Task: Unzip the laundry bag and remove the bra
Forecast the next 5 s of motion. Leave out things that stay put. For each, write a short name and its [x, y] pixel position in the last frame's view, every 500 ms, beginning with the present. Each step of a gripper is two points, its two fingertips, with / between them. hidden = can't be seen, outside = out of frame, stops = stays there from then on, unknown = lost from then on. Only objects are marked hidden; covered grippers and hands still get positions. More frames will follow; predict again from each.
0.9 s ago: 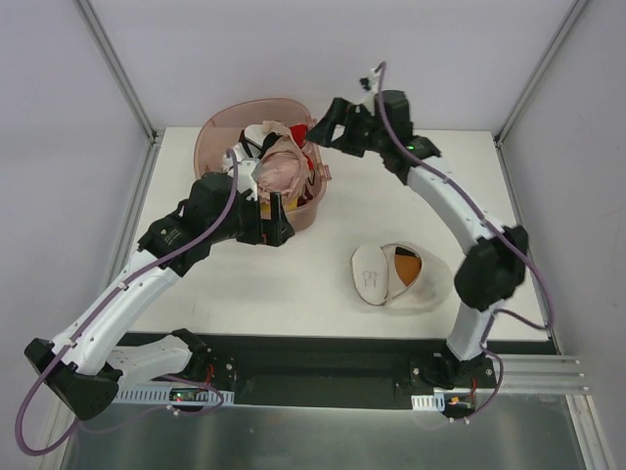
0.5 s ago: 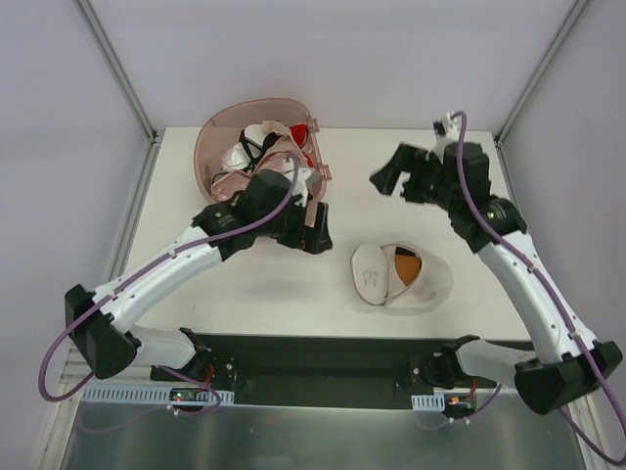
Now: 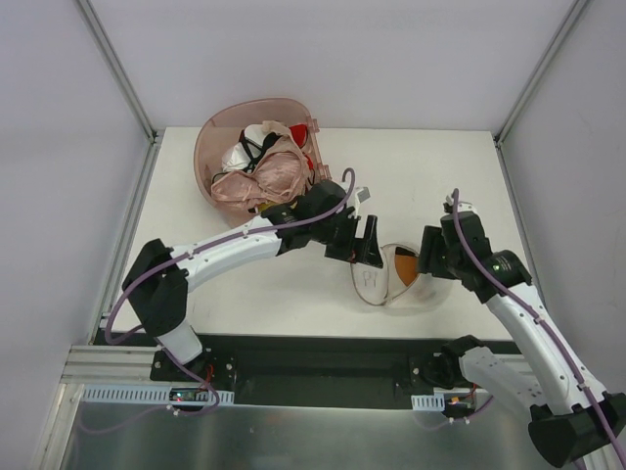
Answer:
white mesh laundry bag: [401, 277] [401, 277] [400, 277] [398, 279] [396, 281] [393, 284] [392, 285] [393, 280] [390, 264] stops
orange bra with black straps: [410, 270] [410, 270] [409, 271] [407, 272] [405, 273] [404, 277] [393, 267] [373, 239] [349, 181] [290, 149] [253, 146]
robot's left gripper: [359, 261]/[383, 265] [380, 254]/[403, 257] [396, 266]/[415, 262] [400, 268]/[419, 263] [414, 268]/[415, 268] [384, 272]/[385, 271] [392, 275]/[392, 275] [381, 218]/[382, 218] [361, 172]/[362, 172] [279, 124]/[280, 123] [247, 125]/[255, 122]
robot's right gripper: [419, 262]/[440, 265] [422, 259]/[422, 259] [422, 261]/[422, 261] [418, 263]/[418, 263] [418, 264]/[418, 264] [437, 271]/[437, 271] [419, 282]/[419, 282] [414, 276]/[414, 276] stops

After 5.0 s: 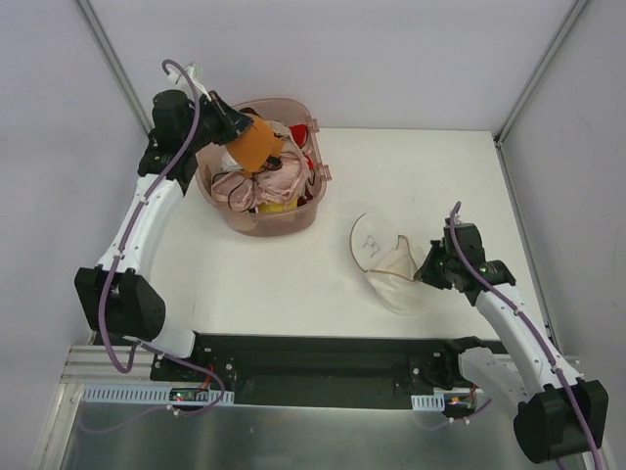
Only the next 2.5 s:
white mesh laundry bag: [390, 264] [391, 264] [426, 276] [425, 256] stops
orange bra with black straps: [253, 145] [247, 163] [231, 164] stops
robot's left gripper: [251, 118]/[253, 118] [230, 141]/[259, 132] [223, 165]/[255, 160] [224, 203]/[255, 200] [212, 212]/[246, 207] [208, 211]/[242, 208]
robot's right gripper: [416, 275]/[416, 275] [420, 266]/[420, 266] [436, 247]/[436, 247] [447, 221]/[457, 225] [453, 207]/[489, 224] [462, 231]/[499, 249]

